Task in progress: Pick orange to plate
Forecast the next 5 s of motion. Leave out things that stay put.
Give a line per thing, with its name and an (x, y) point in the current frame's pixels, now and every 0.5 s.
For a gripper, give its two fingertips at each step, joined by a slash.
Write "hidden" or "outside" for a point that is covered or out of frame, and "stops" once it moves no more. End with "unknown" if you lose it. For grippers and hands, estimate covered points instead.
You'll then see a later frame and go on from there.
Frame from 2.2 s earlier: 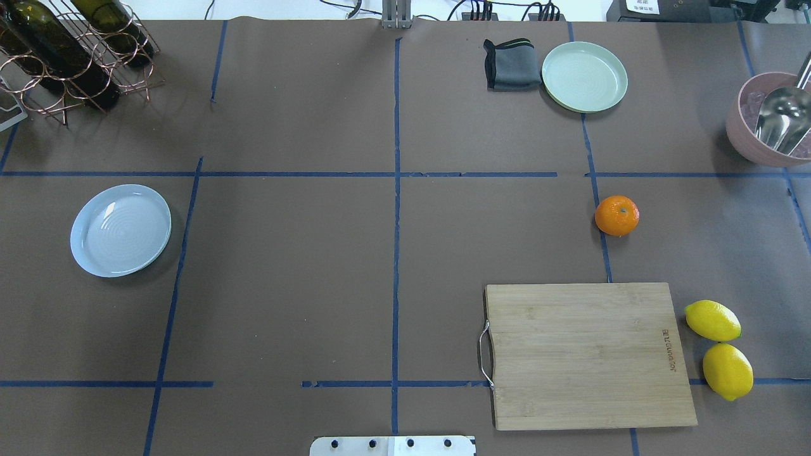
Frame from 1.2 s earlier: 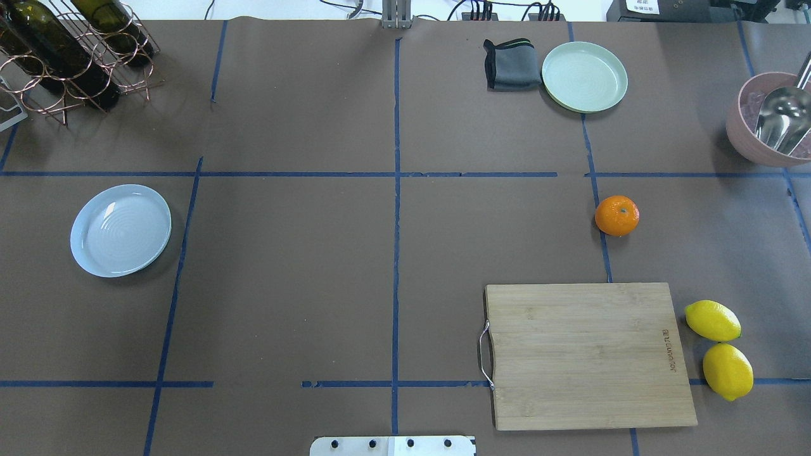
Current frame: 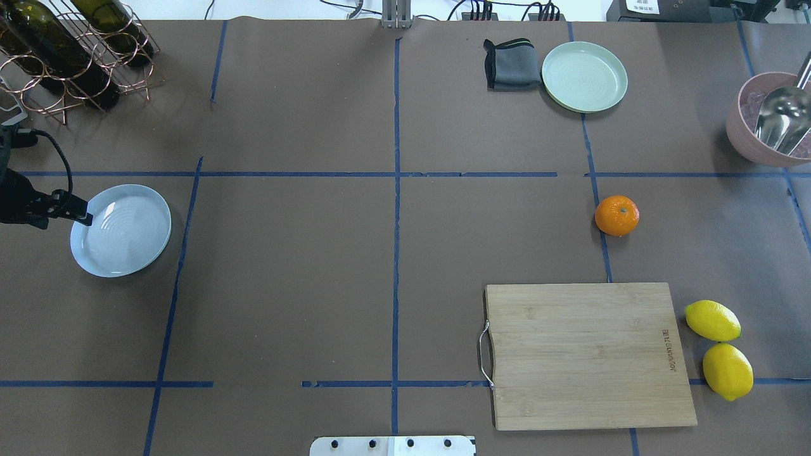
light blue plate: (120, 231) (120, 231) (141, 226) (180, 216) (247, 213) (372, 247) (397, 261) stops
robot's left gripper: (47, 225)/(89, 222) (64, 240)/(102, 238) (77, 243)/(98, 242) (100, 236)/(103, 236) (201, 208)/(202, 208) (335, 252)/(336, 252) (351, 269)/(352, 269) (351, 263)/(361, 262) (337, 249)/(379, 242) (335, 245)/(379, 236) (335, 243)/(378, 234)
robot's right gripper: outside outside outside outside outside outside outside outside (699, 216)/(744, 217) (632, 212)/(678, 214) (602, 208)/(647, 208)

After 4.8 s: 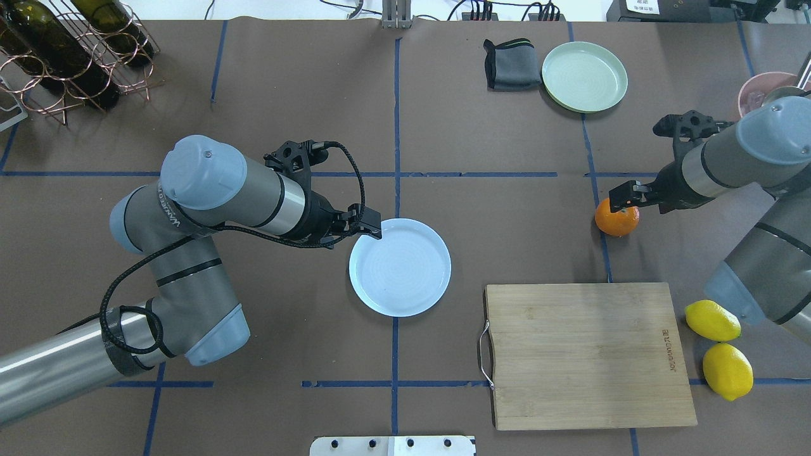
orange: (617, 215) (617, 215) (612, 214) (591, 207) (474, 220) (419, 243) (401, 257) stops
robot's left gripper: (335, 244)/(378, 235) (334, 243)/(378, 234) (331, 244)/(375, 235) (334, 240)/(378, 231) (294, 213)/(338, 202) (228, 196)/(271, 189) (220, 196)/(262, 189) (219, 196)/(262, 189) (208, 199)/(249, 196) (119, 177)/(161, 189) outside/(10, 153)
robot's right gripper: (610, 208)/(655, 209) (593, 210)/(637, 209) (592, 217)/(636, 216) (577, 212)/(612, 213) (453, 214)/(490, 222) (392, 239)/(429, 248) (382, 261)/(419, 267) (376, 256)/(421, 265) (427, 214)/(478, 228) (610, 170)/(661, 180) (764, 160)/(810, 157)

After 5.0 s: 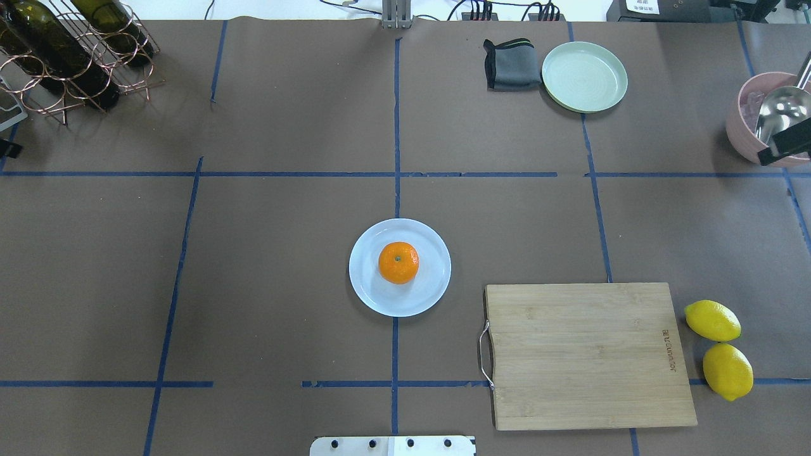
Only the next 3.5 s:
robot's left gripper: outside/(23, 155) outside outside outside outside outside stops
robot's right gripper: (754, 160)/(800, 158) outside stops

